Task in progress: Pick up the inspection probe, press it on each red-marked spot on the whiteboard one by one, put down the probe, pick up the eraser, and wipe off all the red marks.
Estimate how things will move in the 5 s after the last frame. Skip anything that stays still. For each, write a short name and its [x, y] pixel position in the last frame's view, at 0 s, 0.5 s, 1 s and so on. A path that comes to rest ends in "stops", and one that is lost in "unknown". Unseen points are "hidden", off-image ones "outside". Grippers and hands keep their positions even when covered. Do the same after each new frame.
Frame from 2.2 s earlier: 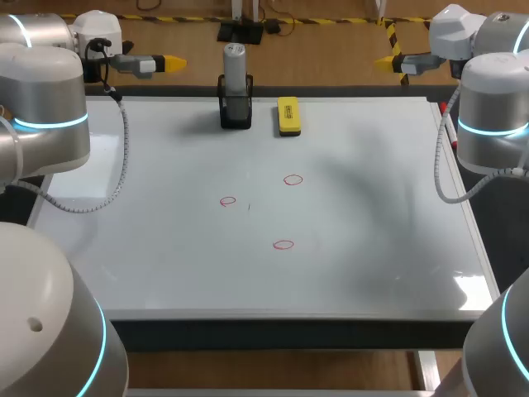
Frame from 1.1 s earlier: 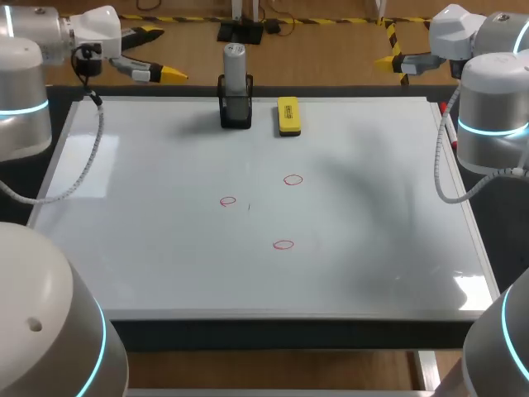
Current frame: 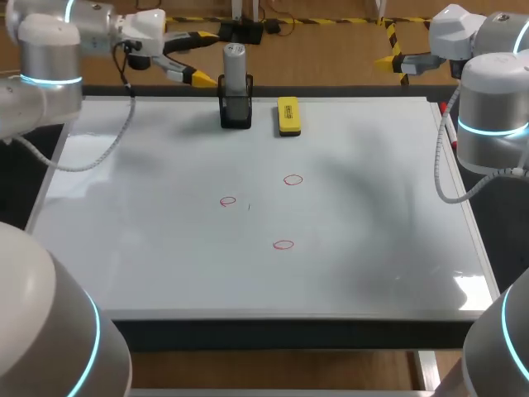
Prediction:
gray inspection probe: [236, 83] [236, 83] [236, 83] [236, 83] [236, 77] [230, 64] [224, 50] [212, 41] [179, 54] [156, 66] [147, 76]
robot's left gripper: [219, 59] [235, 65] [245, 66] [245, 65] [244, 58] [245, 40] [242, 26] [220, 14] [185, 27] [158, 46] [146, 63]

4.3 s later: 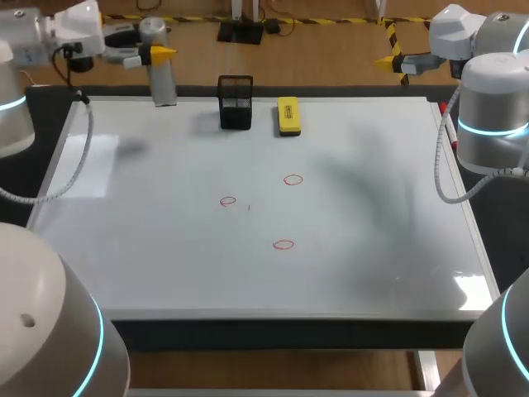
gray inspection probe: [160, 62] [150, 72] [141, 82] [134, 89] stops
robot's left gripper: [166, 39] [150, 59] [140, 66] stops
robot's right gripper: [401, 45] [401, 45] [401, 45] [401, 45] [376, 48] [350, 52] [334, 55] [333, 53] [319, 67] [309, 83] [298, 98]

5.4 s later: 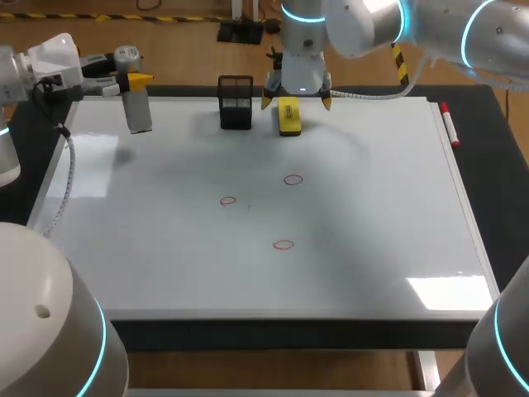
gray inspection probe: [134, 89] [134, 89] [134, 89] [134, 89] [134, 89] [134, 89] [134, 89] [135, 90] [147, 101] [177, 127] [197, 149]
yellow whiteboard eraser: [288, 117] [288, 117] [289, 113] [302, 109] [333, 115] [366, 128] [384, 138] stops
robot's left gripper: [139, 66] [139, 66] [139, 66] [139, 66] [139, 66] [139, 66] [139, 66] [139, 66] [153, 79] [185, 105] [207, 129]
robot's right gripper: [297, 109] [294, 115] [292, 114] [301, 105] [336, 112] [371, 128] [388, 137] stops

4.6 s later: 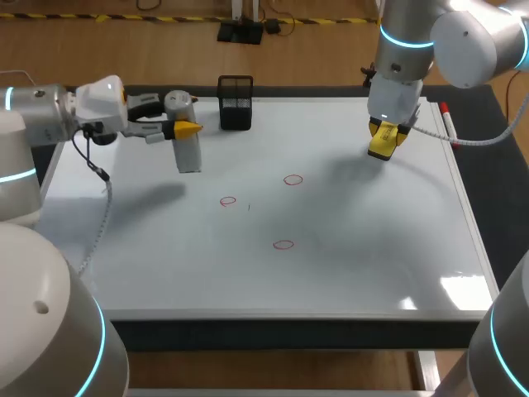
gray inspection probe: [184, 131] [200, 153] [214, 165] [221, 167] [222, 167] [222, 166] [216, 158] [191, 138] [150, 117] [124, 116] [118, 117]
yellow whiteboard eraser: [385, 139] [385, 139] [385, 139] [385, 139] [385, 139] [385, 139] [385, 139] [385, 139] [385, 139] [385, 139] [375, 142]
robot's left gripper: [191, 111] [209, 133] [222, 146] [229, 147] [230, 148] [230, 148] [228, 139] [200, 115] [154, 93] [126, 92] [123, 93]

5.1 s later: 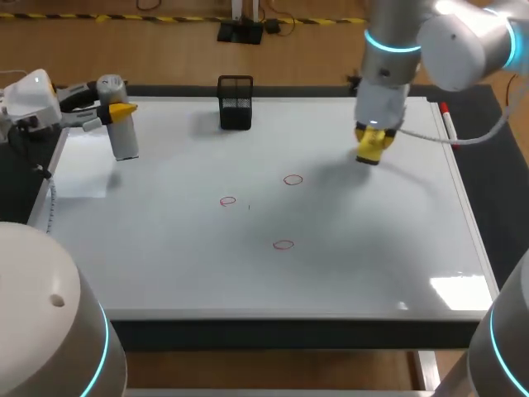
yellow whiteboard eraser: [372, 143] [311, 158] [258, 174] [222, 188] [215, 194] [223, 195] [231, 196] [244, 192] [272, 175] [311, 155] [347, 151]
robot's right gripper: [373, 142] [312, 156] [255, 174] [216, 188] [210, 194] [217, 196] [232, 195] [248, 192] [263, 171] [315, 151] [372, 144]

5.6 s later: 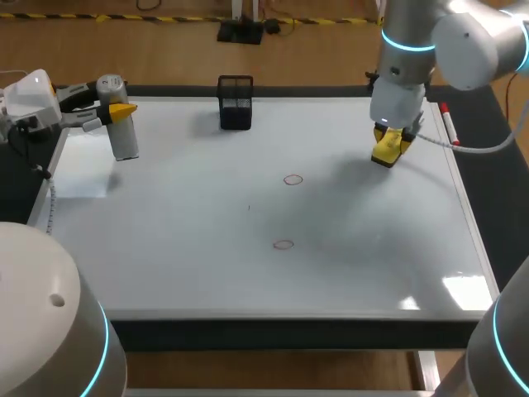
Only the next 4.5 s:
gray inspection probe: [118, 117] [139, 117] [178, 121] [222, 124] [260, 122] [288, 130] [300, 138] [300, 143] [298, 145] [296, 146]
robot's left gripper: [123, 93] [137, 91] [185, 97] [231, 100] [271, 99] [302, 108] [314, 117] [313, 122] [311, 125] [309, 126]

